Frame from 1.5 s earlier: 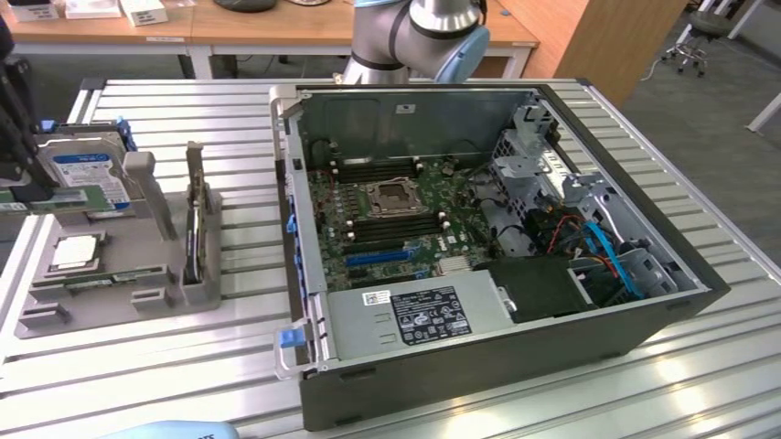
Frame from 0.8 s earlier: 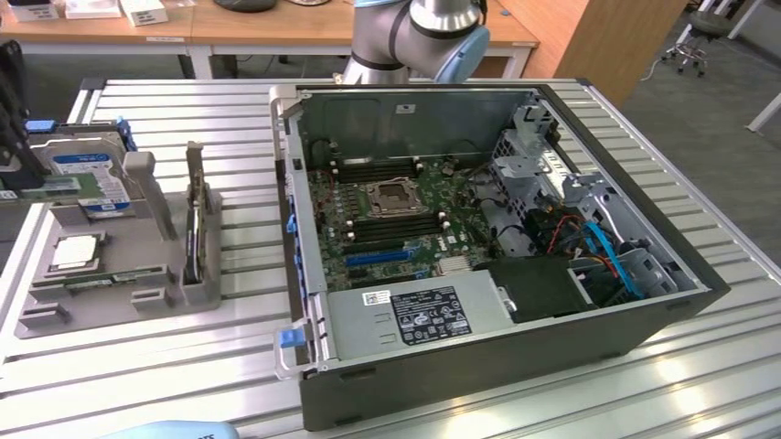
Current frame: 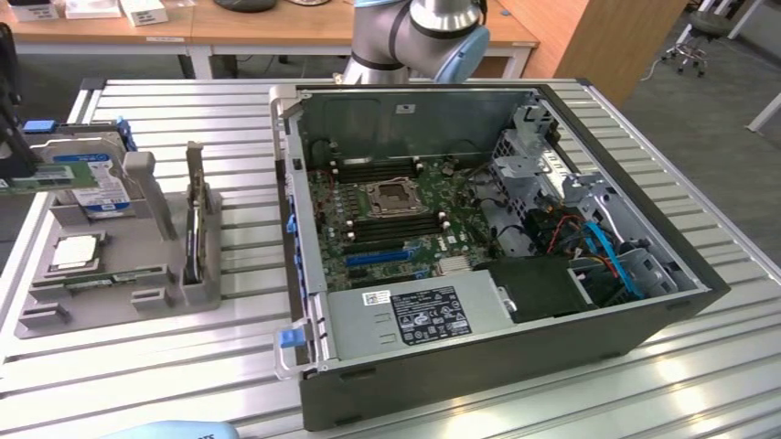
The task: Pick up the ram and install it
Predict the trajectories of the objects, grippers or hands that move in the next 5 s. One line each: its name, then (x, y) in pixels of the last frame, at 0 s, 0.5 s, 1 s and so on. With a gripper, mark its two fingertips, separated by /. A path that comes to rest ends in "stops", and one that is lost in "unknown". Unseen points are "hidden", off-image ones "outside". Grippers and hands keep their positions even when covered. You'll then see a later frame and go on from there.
green RAM stick: (1, 179) (1, 176) (1, 173) (0, 171) (1, 168) (6, 168) (19, 166) (34, 165) (49, 165) (65, 165) (82, 164)
black robot gripper: (17, 176)/(22, 171) (16, 173)/(21, 168) (16, 170)/(21, 165) (15, 167)/(20, 162) (17, 165)/(22, 160) (28, 165)/(33, 160) (44, 163)/(49, 159) (60, 163)/(65, 158) (76, 162)/(81, 157) (93, 161)/(96, 156) (110, 160)/(113, 155)

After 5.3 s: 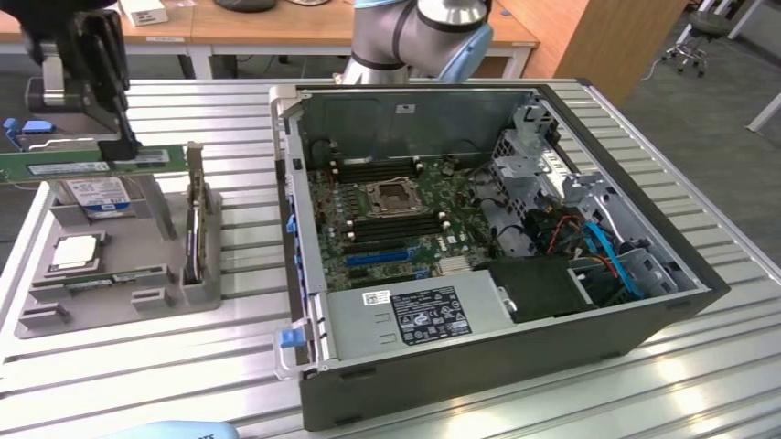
green RAM stick: (93, 163) (106, 163) (120, 162) (134, 161) (148, 160) (162, 159) (176, 158) (191, 158) (205, 157) (219, 156) (233, 155)
black robot gripper: (120, 160)/(123, 155) (133, 159)/(136, 154) (147, 158)/(149, 153) (160, 158)/(162, 153) (173, 157)/(175, 152) (187, 156)/(190, 151) (202, 155)/(204, 150) (216, 154)/(218, 149) (230, 153)/(232, 148) (244, 152)/(246, 147) (258, 151)/(260, 146)

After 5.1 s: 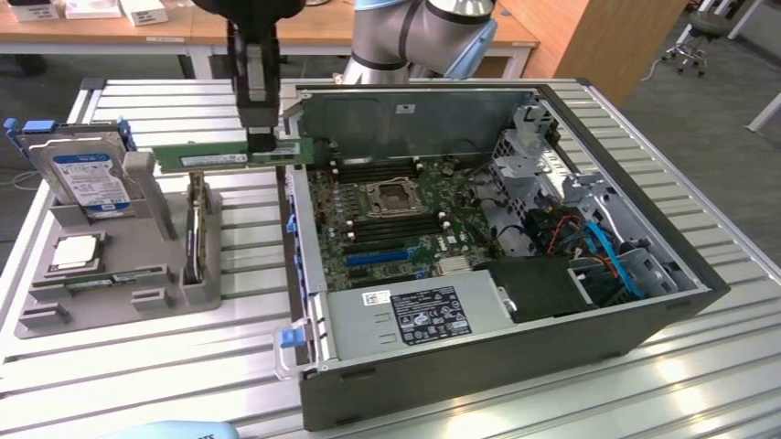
green RAM stick: (236, 155) (251, 155) (266, 154) (281, 152) (296, 151) (312, 150) (329, 149) (345, 149) (360, 148) (376, 148) (392, 147)
black robot gripper: (261, 151)/(262, 146) (276, 151)/(278, 146) (291, 150)/(292, 145) (307, 149)/(308, 145) (323, 149)/(323, 144) (339, 148)/(339, 143) (356, 147)/(356, 142) (372, 146)/(372, 141) (388, 145)/(387, 140) (404, 144)/(403, 139) (421, 143)/(420, 139)

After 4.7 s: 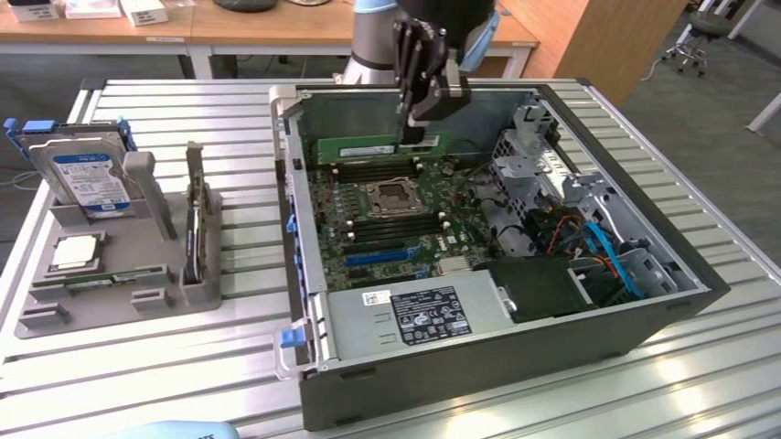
green RAM stick: (382, 148) (400, 147) (416, 146) (430, 145) (433, 145) (434, 143) (431, 138) (427, 132) (424, 124) (421, 116) (419, 111)
black robot gripper: (411, 144)/(410, 139) (428, 143)/(426, 138) (444, 142)/(442, 137) (459, 141)/(456, 137) (463, 141)/(460, 137) (463, 139)/(461, 134) (459, 133)/(457, 129) (455, 126)/(453, 122) (451, 118)/(448, 115) (447, 111)/(444, 107) (444, 106)/(442, 102)

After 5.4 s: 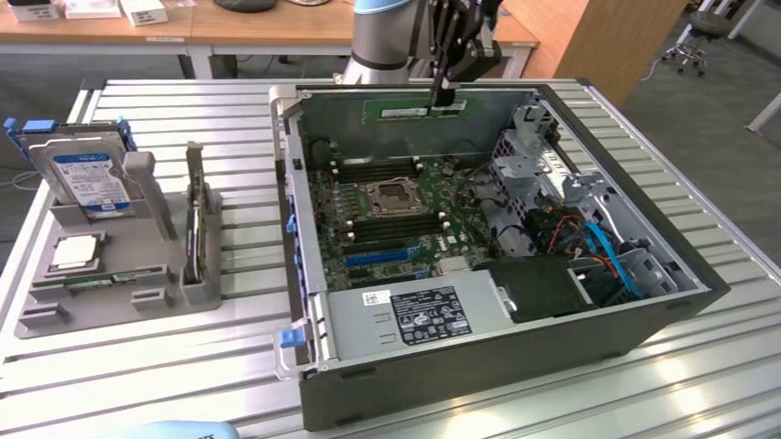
green RAM stick: (419, 111) (418, 114) (417, 119) (416, 126) (414, 132) (413, 134) (413, 136) stops
black robot gripper: (444, 105)/(442, 101) (443, 109)/(441, 105) (441, 115)/(439, 111) (440, 121)/(437, 117) (437, 127)/(435, 123) (436, 130)/(434, 126) (436, 132)/(433, 128) stops

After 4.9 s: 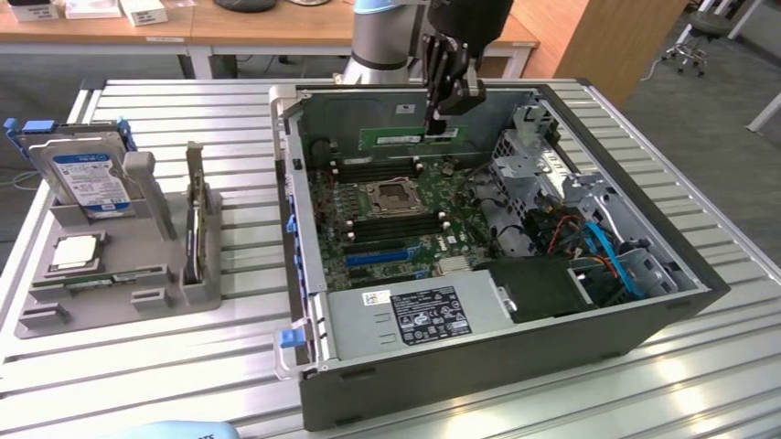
green RAM stick: (412, 138) (410, 152) (409, 156) (408, 160) (407, 163) (406, 166) (405, 169) (405, 173) (404, 177) stops
black robot gripper: (436, 134)/(433, 130) (432, 149)/(430, 145) (431, 153)/(429, 149) (430, 156)/(428, 153) (429, 160)/(426, 156) (428, 163)/(426, 160) (427, 166)/(425, 163) (426, 170)/(424, 167) (425, 174)/(423, 170) stops

